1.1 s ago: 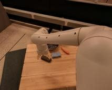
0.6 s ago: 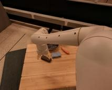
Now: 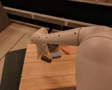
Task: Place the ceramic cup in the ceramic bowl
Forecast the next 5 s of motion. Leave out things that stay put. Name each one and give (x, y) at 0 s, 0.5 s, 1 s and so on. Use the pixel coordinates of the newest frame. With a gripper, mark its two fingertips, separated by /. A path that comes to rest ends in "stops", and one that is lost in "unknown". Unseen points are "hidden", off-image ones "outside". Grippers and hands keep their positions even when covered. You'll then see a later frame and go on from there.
robot's right gripper: (39, 60)/(50, 58) (39, 57)/(50, 56) (50, 46)/(60, 47) (51, 46)/(60, 46) (56, 40)/(65, 40) (56, 38)/(64, 37) (57, 37)/(66, 37) (59, 37)/(67, 35) (55, 39)/(63, 37) (55, 40)/(62, 39) (59, 41)/(61, 40)

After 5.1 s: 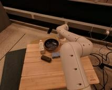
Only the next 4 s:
white ceramic cup: (63, 41) (65, 35) (58, 33) (52, 39) (52, 41) (52, 43) stops
robot's right gripper: (59, 40)/(61, 40) (61, 33)/(61, 33) (52, 34)/(53, 34) (47, 39)/(48, 38) (48, 41)/(49, 41) (48, 43)/(49, 43) (46, 44)/(52, 42) (45, 44)/(52, 41) (44, 38)/(51, 36)

